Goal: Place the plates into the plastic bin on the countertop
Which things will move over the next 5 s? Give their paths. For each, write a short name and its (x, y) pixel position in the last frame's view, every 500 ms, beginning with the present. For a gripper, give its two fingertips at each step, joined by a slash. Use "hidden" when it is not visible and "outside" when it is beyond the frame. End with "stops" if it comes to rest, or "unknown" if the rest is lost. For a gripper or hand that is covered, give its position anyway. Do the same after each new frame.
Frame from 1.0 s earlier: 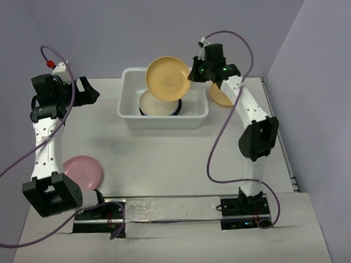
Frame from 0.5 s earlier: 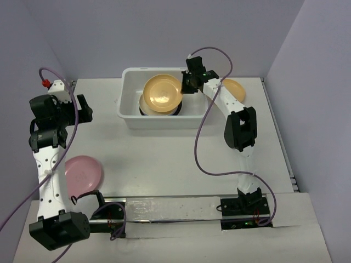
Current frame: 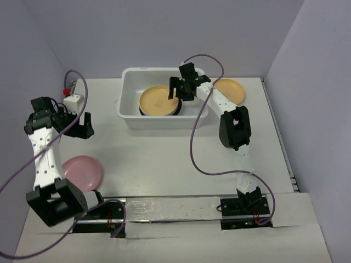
pink plate: (81, 175) (81, 175) (81, 175) (81, 175) (83, 171) (89, 150) (110, 99) (153, 78) (158, 86) (159, 97) (159, 100)
robot's left gripper: (77, 128)/(94, 132) (73, 132)/(79, 143) (80, 143)/(82, 155) (86, 149)/(86, 159) (87, 157)/(87, 157) (78, 128)/(78, 128) (95, 76)/(95, 76) (136, 73)/(136, 73) (140, 82)/(140, 82) (138, 92)/(147, 92) (124, 64)/(142, 66)
robot's right gripper: (169, 98)/(183, 100) (175, 79)/(190, 80) (206, 59)/(223, 60) (212, 70)/(229, 71) (217, 71)/(235, 72) (239, 75)/(256, 80) (244, 85)/(260, 94) (243, 91)/(258, 101) (236, 92)/(251, 100) (233, 92)/(248, 100) (236, 96)/(244, 100)

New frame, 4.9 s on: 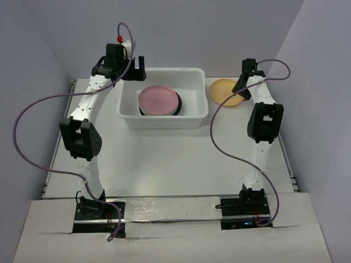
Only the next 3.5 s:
yellow plate: (227, 92) (227, 93) (223, 93) (250, 72) (191, 73) (164, 90) (158, 96) (159, 99)
robot's left gripper: (129, 75)/(146, 76) (110, 45)/(131, 48) (109, 56)/(130, 58) (110, 62)/(130, 61) (102, 67)/(120, 64) (94, 79)/(112, 75) (93, 84)/(111, 80) (90, 85)/(108, 80)
robot's right gripper: (236, 95)/(244, 100) (235, 100)/(242, 104) (238, 101)/(239, 101) (265, 83)/(265, 83) (212, 76)/(213, 76) (182, 90)/(183, 90) (175, 93)/(175, 93) (169, 89)/(185, 87)

